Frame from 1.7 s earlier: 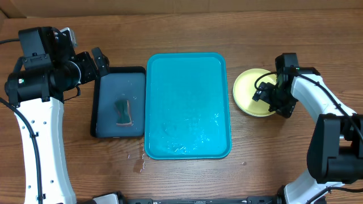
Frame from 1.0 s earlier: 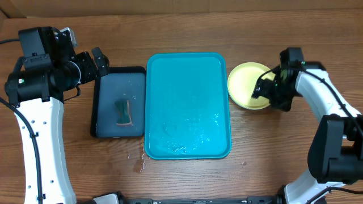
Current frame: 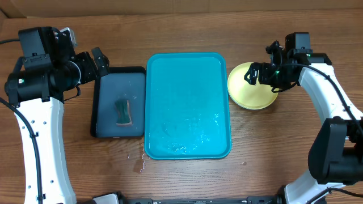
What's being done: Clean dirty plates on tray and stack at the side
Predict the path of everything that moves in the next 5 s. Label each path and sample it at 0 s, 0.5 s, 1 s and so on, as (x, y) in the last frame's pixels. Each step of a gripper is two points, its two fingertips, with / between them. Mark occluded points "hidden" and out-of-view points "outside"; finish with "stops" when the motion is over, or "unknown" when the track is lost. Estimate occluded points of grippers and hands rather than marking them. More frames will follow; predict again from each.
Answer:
robot's right gripper: (245, 79)/(268, 81) (245, 79)/(268, 81) (246, 78)/(269, 81) (260, 57)/(290, 54) (282, 63)/(322, 56) (300, 106)/(351, 94) (281, 125)/(324, 113) (275, 115)/(318, 102) (281, 107)/(318, 102) (273, 109)/(305, 107) (267, 113)/(298, 112)

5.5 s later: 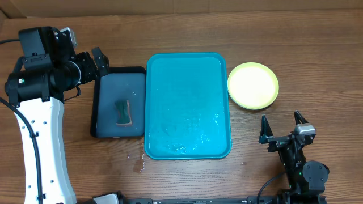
robot's left gripper: (79, 73)/(107, 61) (79, 73)/(107, 61) (79, 73)/(107, 61) (79, 73)/(107, 61) (74, 71)/(106, 61) (55, 88)/(96, 81) (45, 157)/(95, 155) (62, 167)/(106, 168) (34, 142)/(90, 150) (70, 116)/(110, 122) (91, 111)/(122, 113)

